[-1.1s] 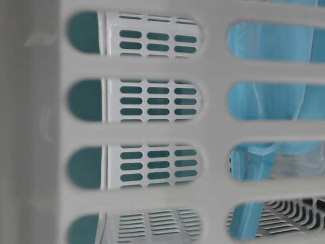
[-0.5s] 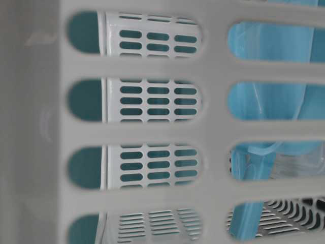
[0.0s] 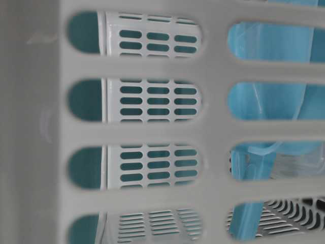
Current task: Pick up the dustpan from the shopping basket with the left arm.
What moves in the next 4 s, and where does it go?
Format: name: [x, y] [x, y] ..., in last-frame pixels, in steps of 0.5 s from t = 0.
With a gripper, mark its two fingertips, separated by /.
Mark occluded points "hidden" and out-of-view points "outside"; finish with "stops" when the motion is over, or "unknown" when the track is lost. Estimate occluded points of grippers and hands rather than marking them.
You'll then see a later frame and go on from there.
blue plastic dustpan: [278, 94] [278, 94] [278, 94] [265, 92] [169, 86] [49, 80] stops
black robot gripper: outside [159, 155]/[168, 183] [256, 177]/[227, 207] [269, 174]/[260, 193] [173, 161]/[170, 168] [74, 160]/[73, 168] [73, 164]/[73, 172] stops

